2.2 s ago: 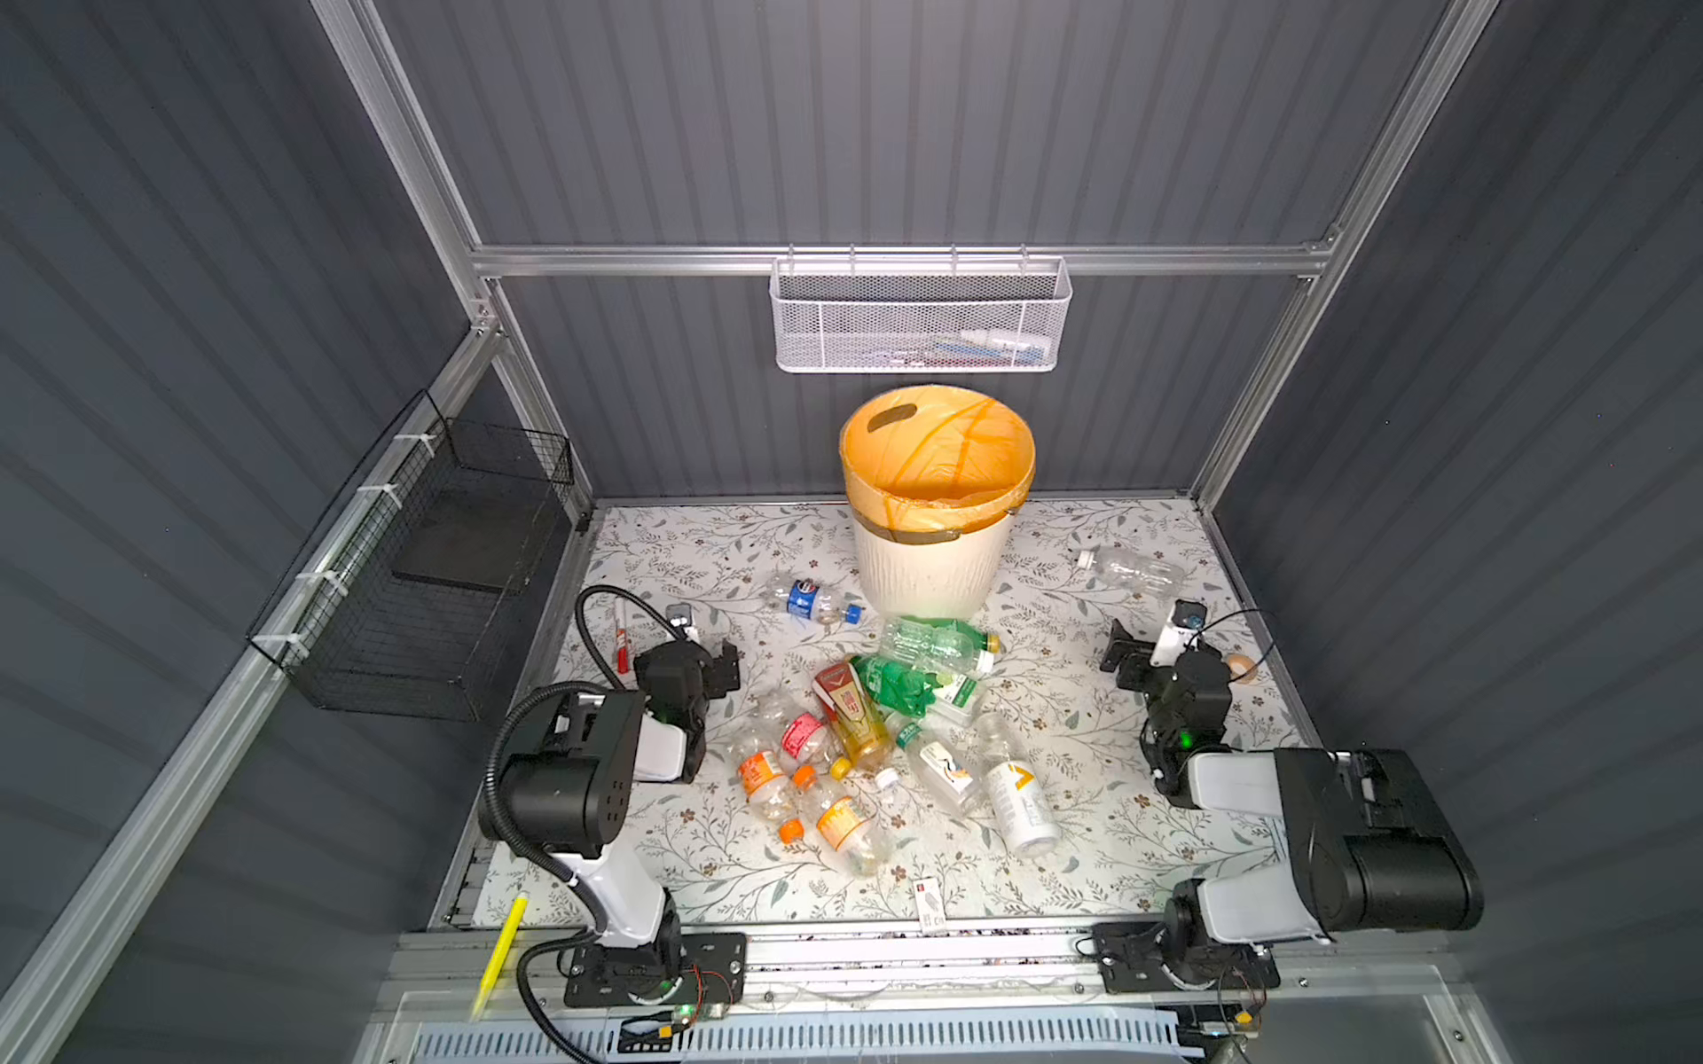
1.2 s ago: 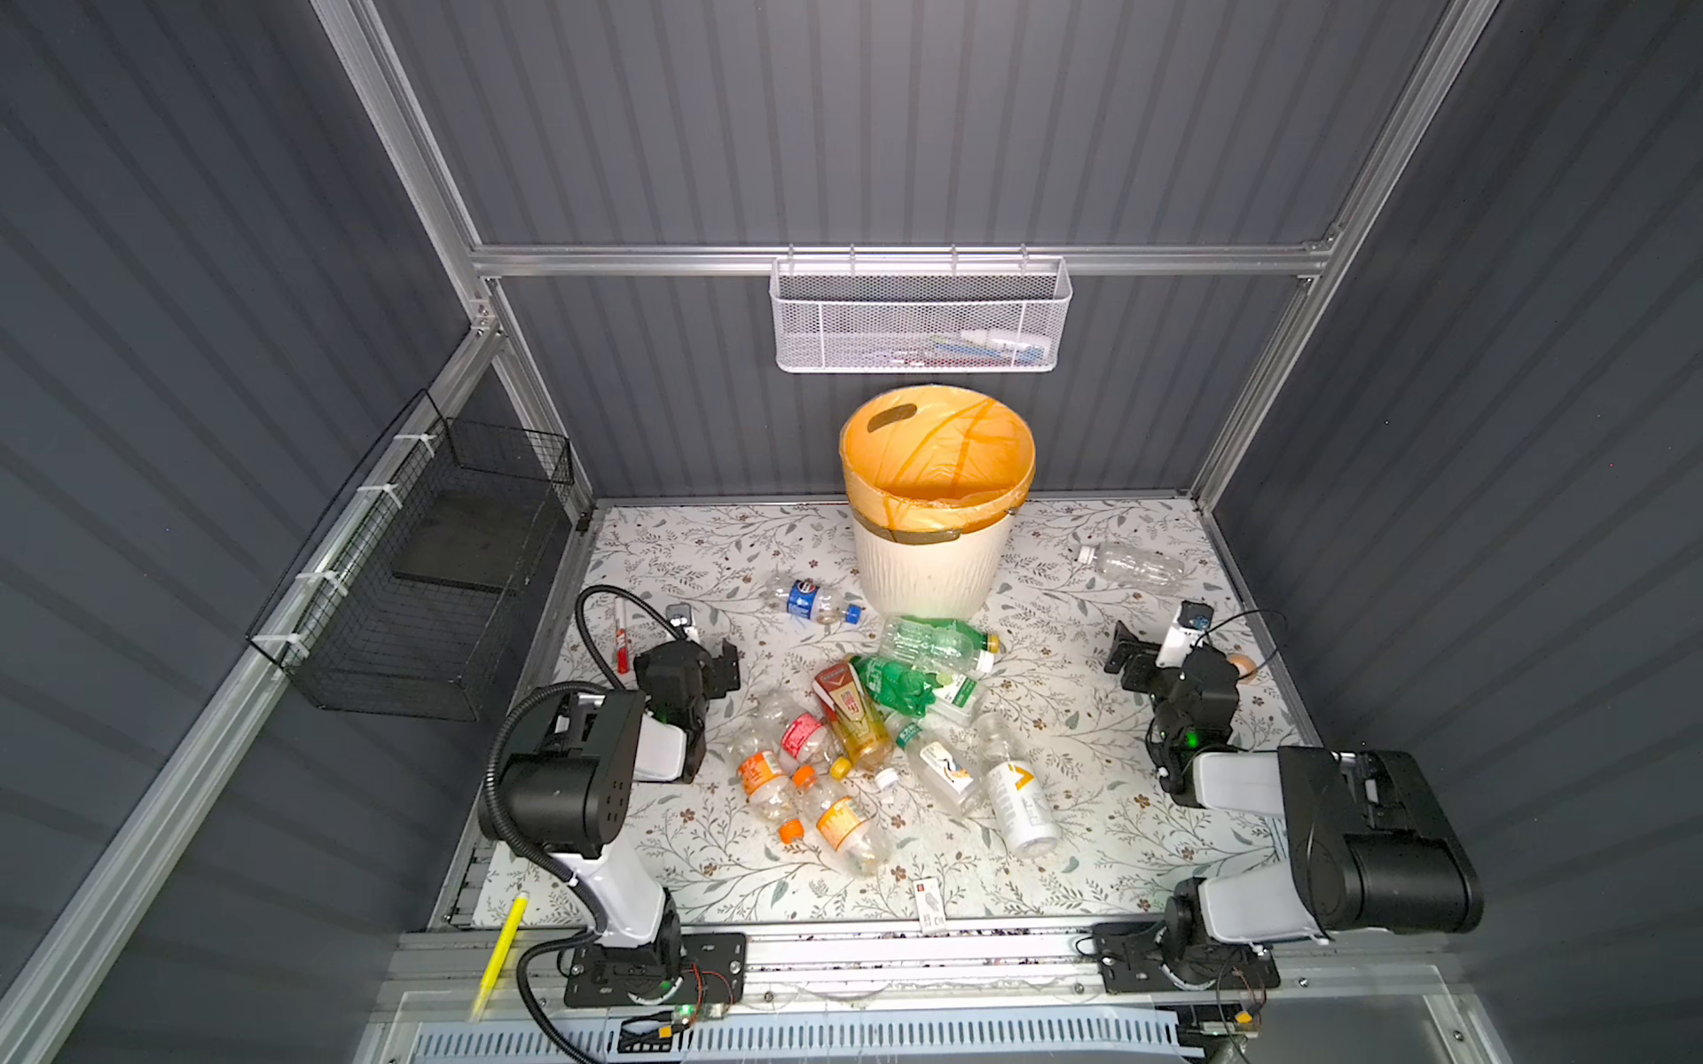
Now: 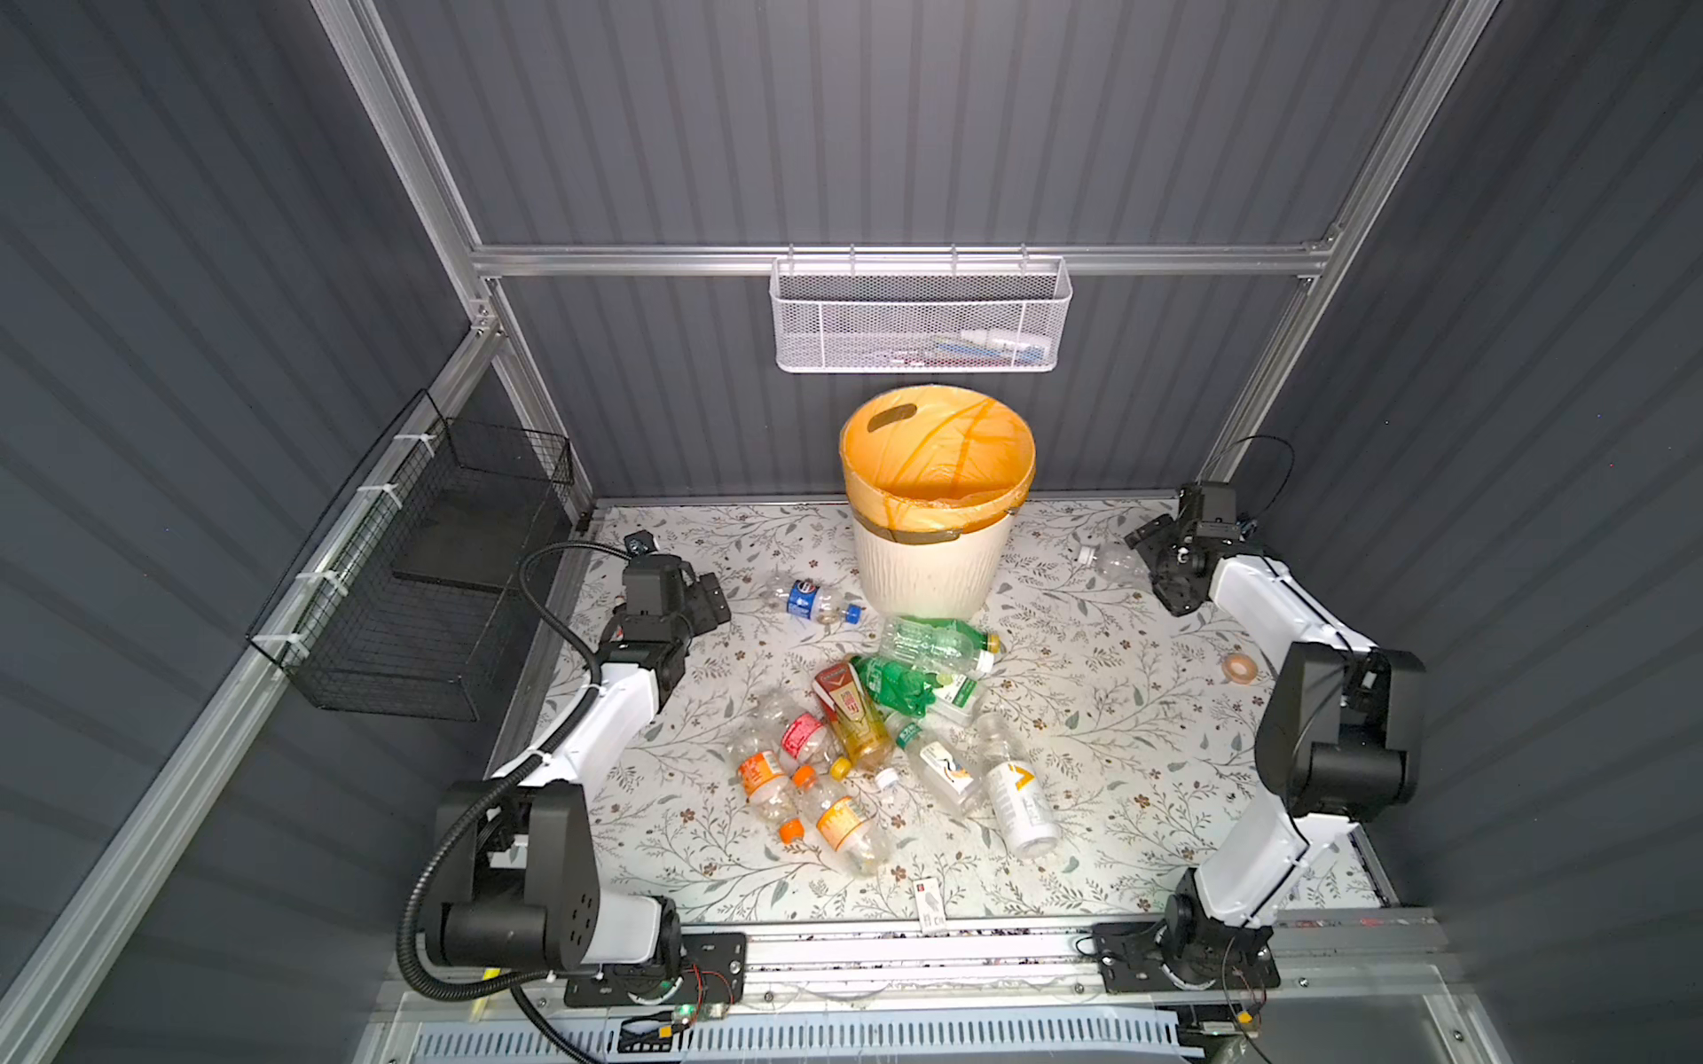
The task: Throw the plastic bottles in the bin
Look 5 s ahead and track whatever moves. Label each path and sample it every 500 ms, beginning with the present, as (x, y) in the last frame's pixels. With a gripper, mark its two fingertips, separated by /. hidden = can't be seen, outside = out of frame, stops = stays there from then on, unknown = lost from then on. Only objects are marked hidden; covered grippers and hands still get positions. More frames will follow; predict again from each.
clear bottle with white cap: (1128, 567) (1128, 564) (1130, 555) (1132, 572) (1136, 633) (1132, 656) (1104, 532) hidden hidden hidden hidden
left gripper: (710, 575)/(726, 614) (713, 582)/(732, 624) (716, 583)/(733, 625) (721, 581)/(737, 623) (728, 585)/(744, 626) (740, 588)/(756, 628) (767, 591)/(782, 630) (784, 577)/(798, 614) (807, 567)/(807, 605) (825, 571)/(804, 615) (826, 572)/(802, 616)
right gripper: (1131, 537)/(1152, 583) (1131, 544)/(1142, 589) (1137, 533)/(1139, 578) (1140, 547)/(1144, 593) (1144, 604)/(1157, 653) (1141, 622)/(1162, 673) (1134, 440)/(1154, 501) (1150, 451)/(1176, 516) (1144, 533)/(1176, 594) (1134, 544)/(1160, 606) (1124, 559)/(1147, 620)

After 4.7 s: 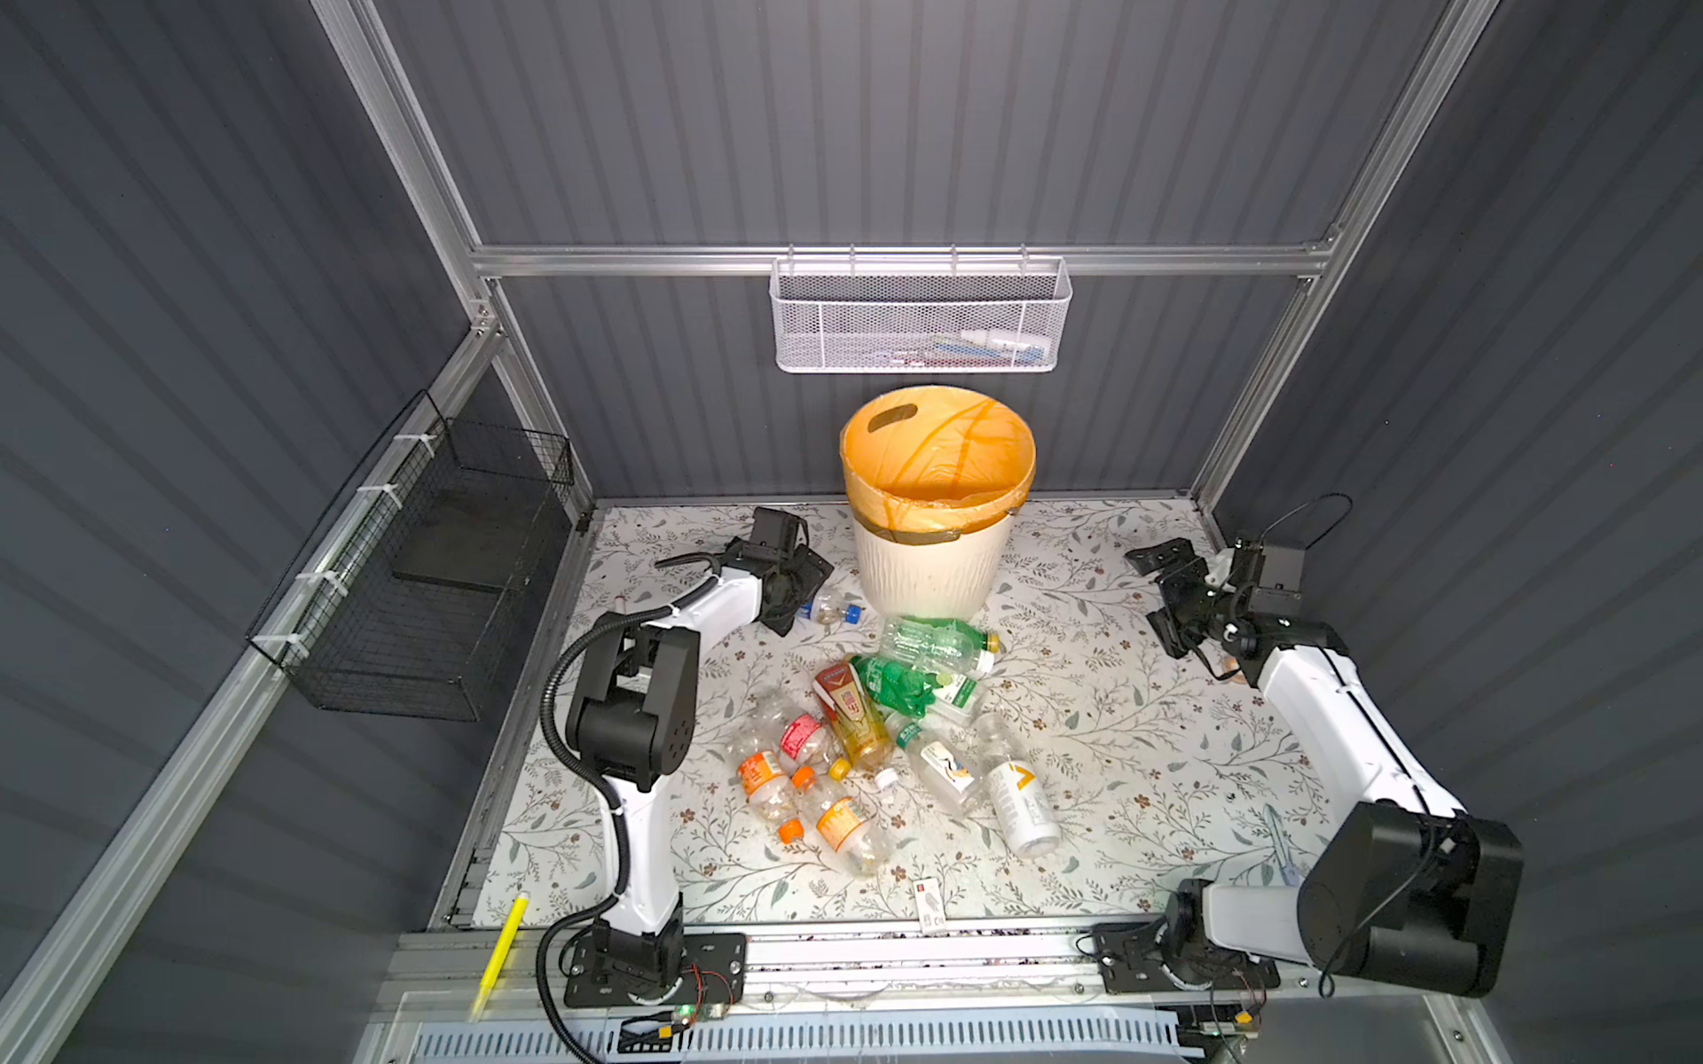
blue-label bottle: (814, 601) (812, 601) (758, 617) (729, 621) (715, 623) (715, 622) (767, 562) (942, 465) hidden hidden hidden
left gripper: (827, 567)/(804, 612) (825, 577)/(801, 620) (772, 588)/(748, 630) (737, 597)/(710, 645) (724, 598)/(695, 649) (733, 587)/(704, 637) (760, 513)/(738, 558) (792, 311)/(801, 365) (706, 461)/(732, 501) (730, 538)/(749, 575) (737, 540)/(755, 578)
right gripper: (1126, 556)/(1150, 617) (1123, 561)/(1144, 622) (1120, 564)/(1139, 625) (1104, 573)/(1124, 632) (1090, 579)/(1112, 637) (1083, 583)/(1104, 638) (1080, 583)/(1101, 639) (1076, 588)/(1098, 645) (1044, 603)/(1078, 644) (1028, 691)/(1013, 725) (1014, 754)/(1008, 790)

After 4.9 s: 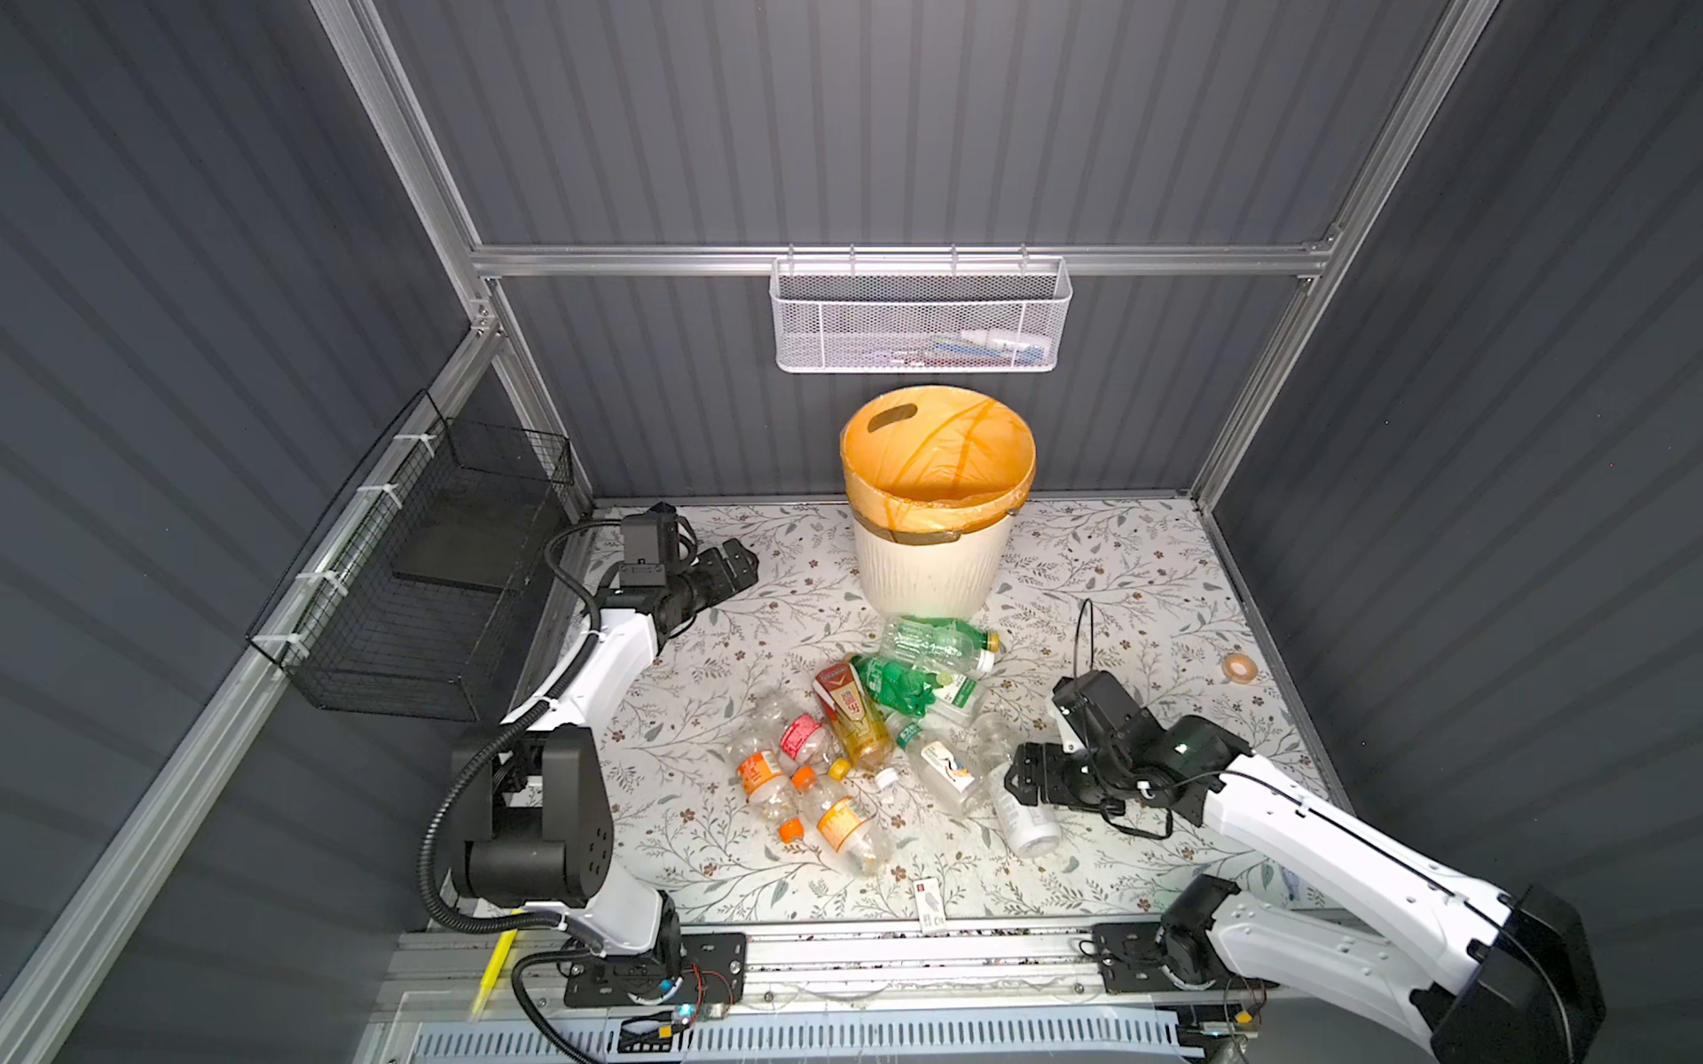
white and yellow label bottle: (1017, 793) (1027, 793) (1048, 779) (1128, 747) (1094, 388) hidden hidden hidden hidden hidden hidden
small orange-label bottle: (764, 782) (764, 782) (764, 782) (764, 782) (764, 782) (764, 782) (764, 782) (764, 782) (764, 782) (761, 784) (704, 740)
left gripper: (737, 540)/(756, 577) (735, 543)/(753, 580) (735, 543)/(753, 583) (737, 556)/(758, 588) (729, 572)/(753, 606) (716, 601)/(742, 638) (721, 662)/(750, 700) (753, 717)/(741, 757) (777, 752)/(742, 792) (783, 766)/(743, 803) (722, 722)/(685, 762)
right gripper: (1017, 753)/(1009, 787) (1001, 761)/(1003, 806) (1035, 753)/(1030, 795) (1110, 737)/(1136, 777) (1083, 383)/(1123, 442) (1094, 386)/(1110, 444) (1059, 519)/(1088, 572) (1057, 538)/(1084, 587) (1063, 550)/(1088, 596) stops

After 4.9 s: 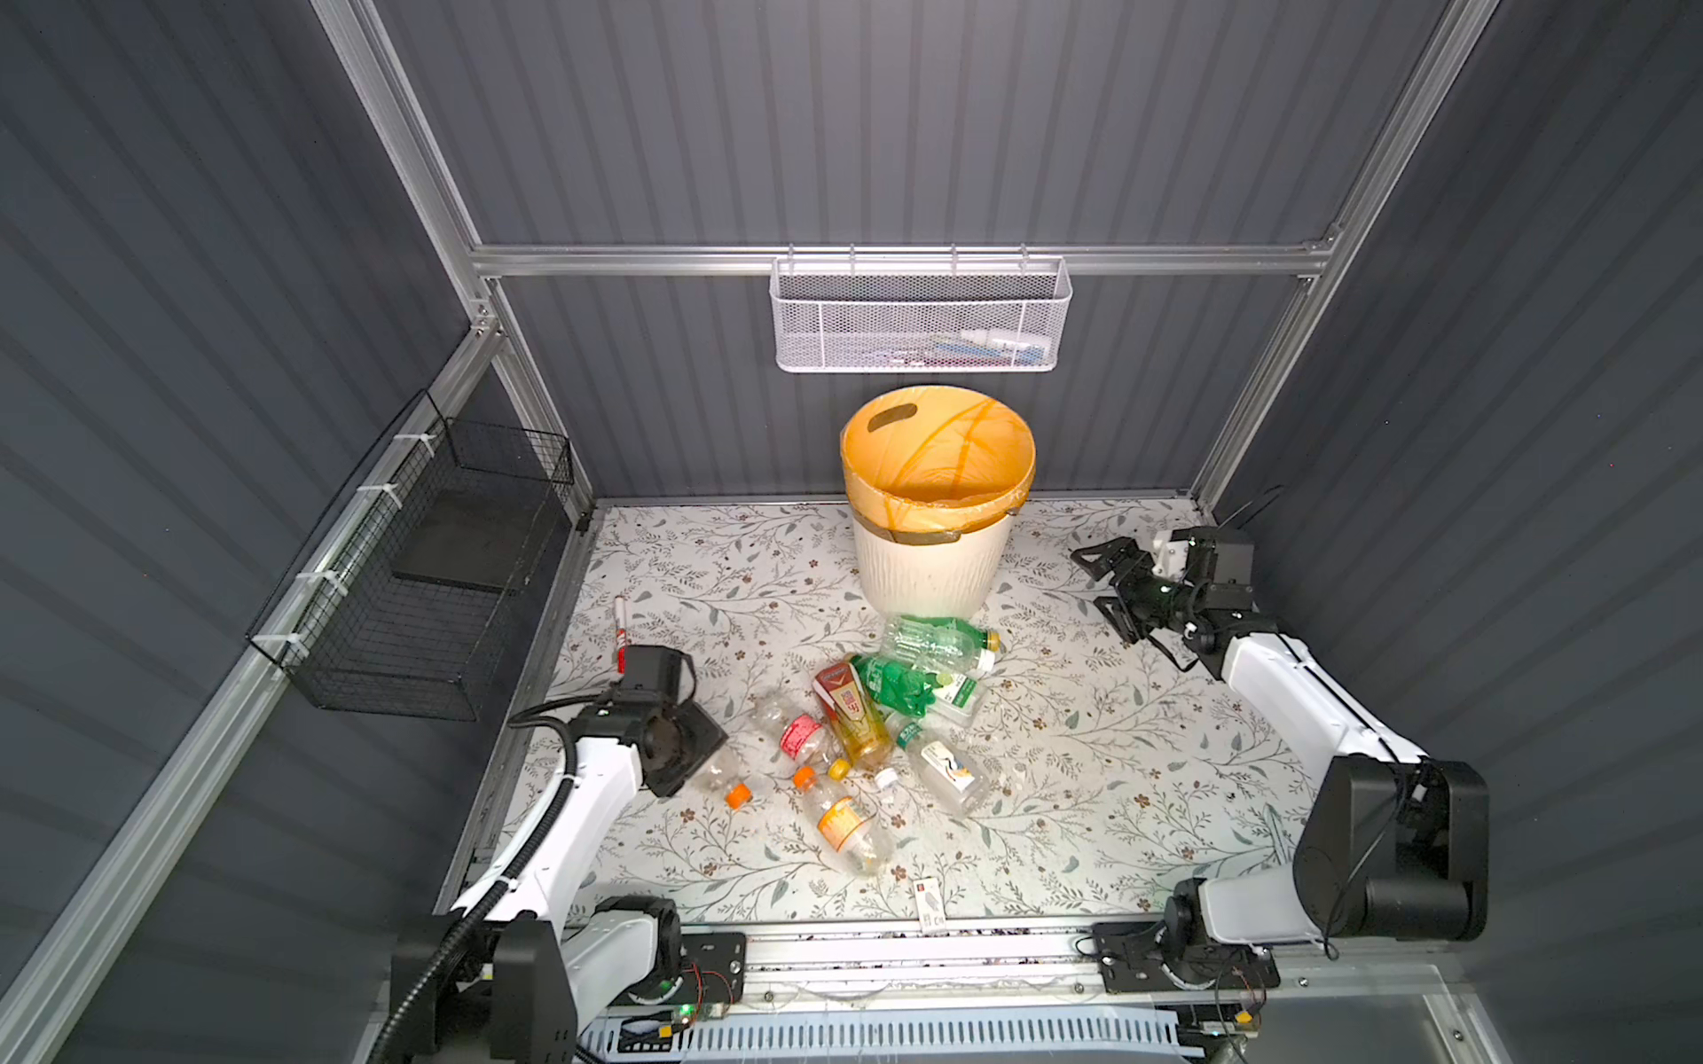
small orange-label bottle: (705, 755) (697, 642) (868, 399) hidden hidden hidden hidden hidden hidden hidden hidden
clear bottle with green cap: (945, 769) (945, 769) (945, 769) (945, 769) (945, 769) (945, 769) (945, 769) (947, 769) (998, 756) (1099, 749) (1083, 520)
left gripper: (724, 737)/(686, 777) (712, 621)/(673, 663) (810, 327)/(783, 392) (740, 394)/(760, 427) (724, 470)/(749, 498) (720, 537)/(745, 565) (718, 572)/(742, 601) (718, 572)/(742, 601) (718, 568)/(742, 595) (718, 573)/(744, 599) (718, 595)/(745, 624)
right gripper: (1072, 553)/(1096, 601) (1066, 559)/(1086, 605) (1051, 568)/(1072, 613) (1030, 588)/(1063, 626) (988, 653)/(1021, 685) (942, 725)/(975, 752) (912, 770)/(948, 792) (919, 769)/(956, 793) (978, 760)/(1009, 793) (1078, 742)/(1104, 779) (1078, 500)/(1115, 551)

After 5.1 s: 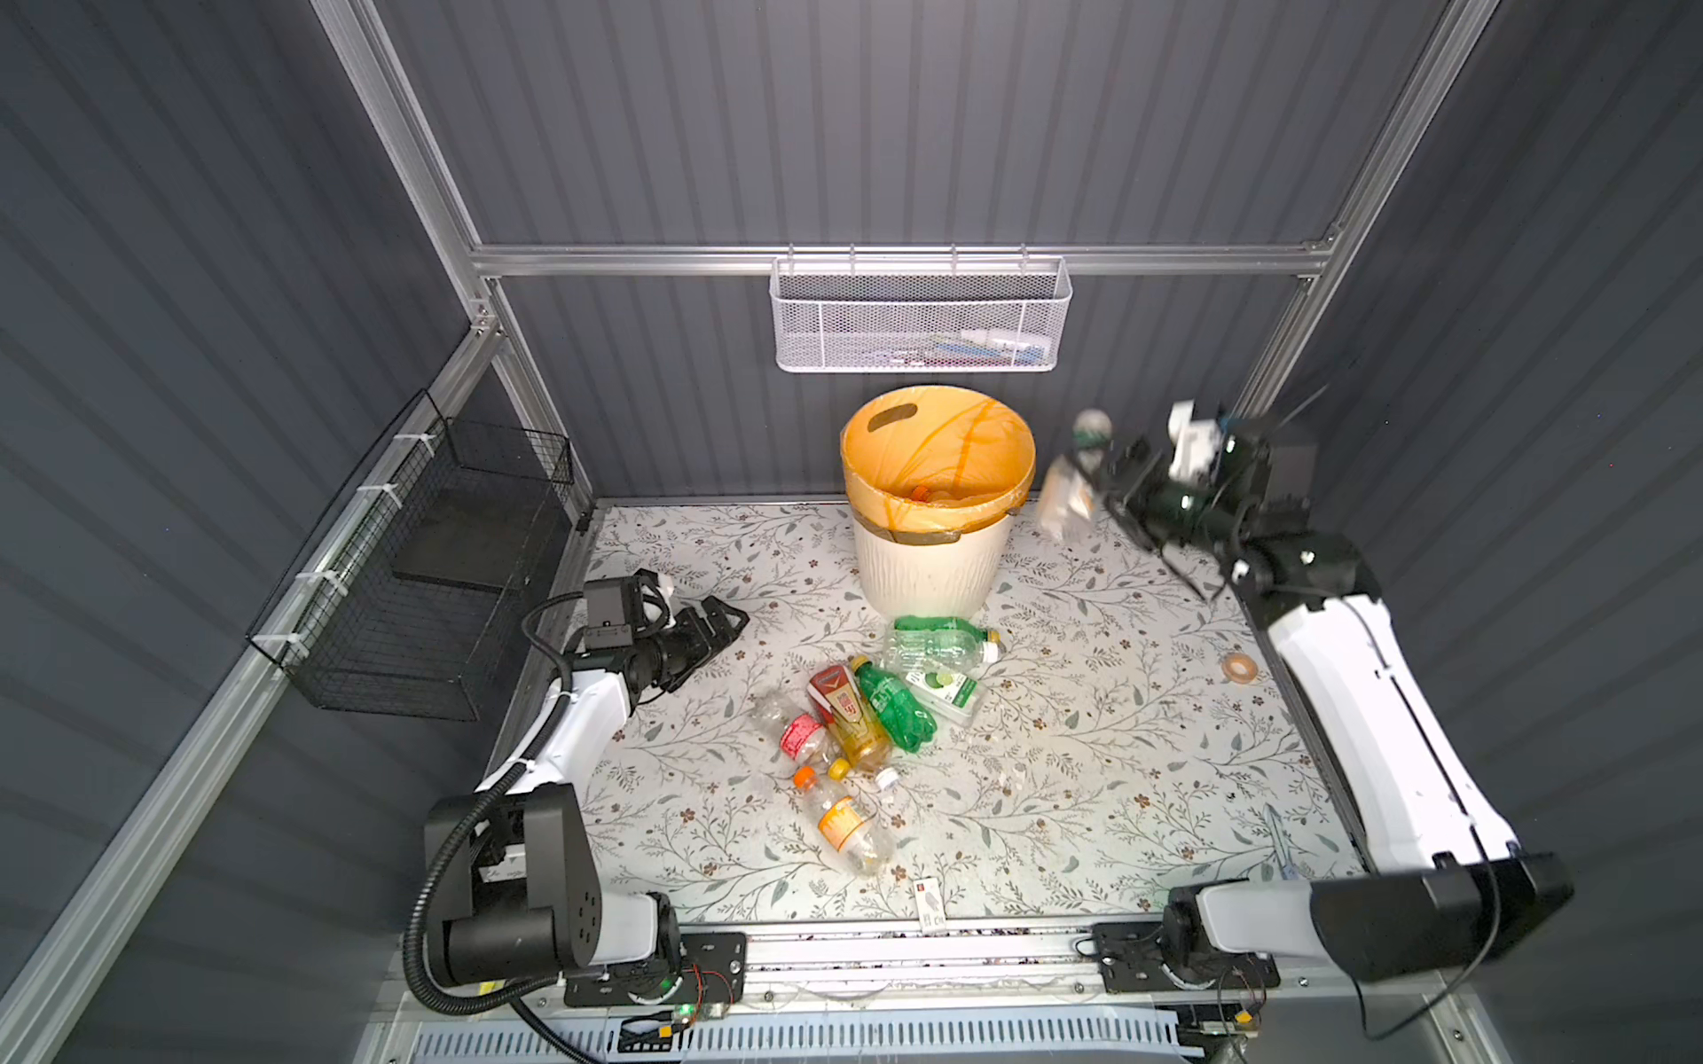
red-label bottle: (798, 731) (798, 731) (798, 731) (796, 733) (793, 736) (775, 722) (713, 693) (713, 707) (715, 690) (740, 587) (888, 479)
left gripper: (718, 598)/(745, 628) (722, 612)/(749, 642) (769, 657)/(796, 689) (786, 691)/(767, 738) (793, 707)/(760, 749) (774, 693)/(744, 733) (708, 663)/(679, 703) (719, 671)/(687, 713) (728, 671)/(696, 711) (750, 560)/(725, 608) (797, 408)/(781, 460)
right gripper: (1072, 458)/(1112, 511) (1106, 458)/(1134, 513) (1083, 580)/(1126, 630) (1079, 591)/(1120, 638) (1078, 607)/(1115, 652) (1077, 611)/(1114, 655) (1072, 617)/(1109, 660) (1069, 623)/(1107, 663) stops

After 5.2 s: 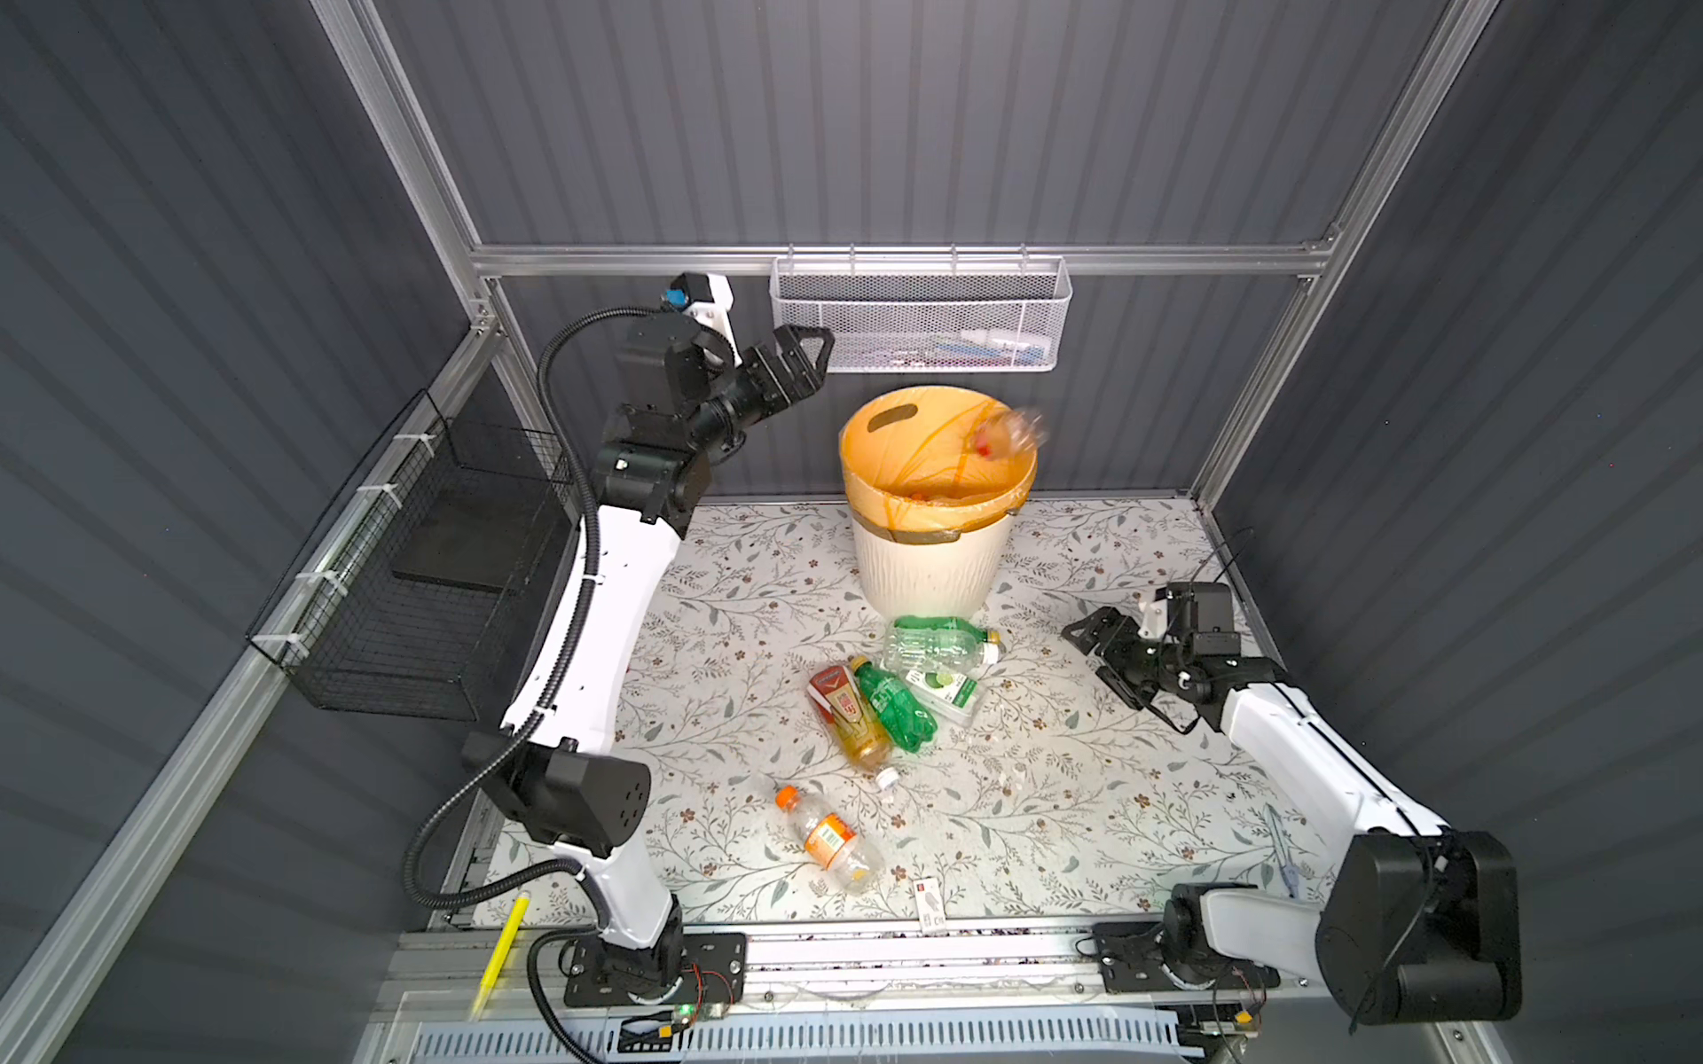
red-label bottle: (1003, 434) (930, 488) stops
large orange-label bottle: (830, 841) (830, 841) (830, 841) (830, 841) (830, 841) (826, 841) (798, 822) (740, 730) (729, 696) (729, 676) (838, 269)
left gripper: (827, 330)/(817, 380) (772, 479)/(784, 518) (744, 624)/(770, 658) (770, 750)/(784, 785) (844, 800)/(795, 845) (857, 813)/(802, 858) (824, 800)/(773, 842) (766, 716)/(721, 754) (753, 678)/(710, 717) (753, 662)/(708, 700) (825, 266)/(801, 330)

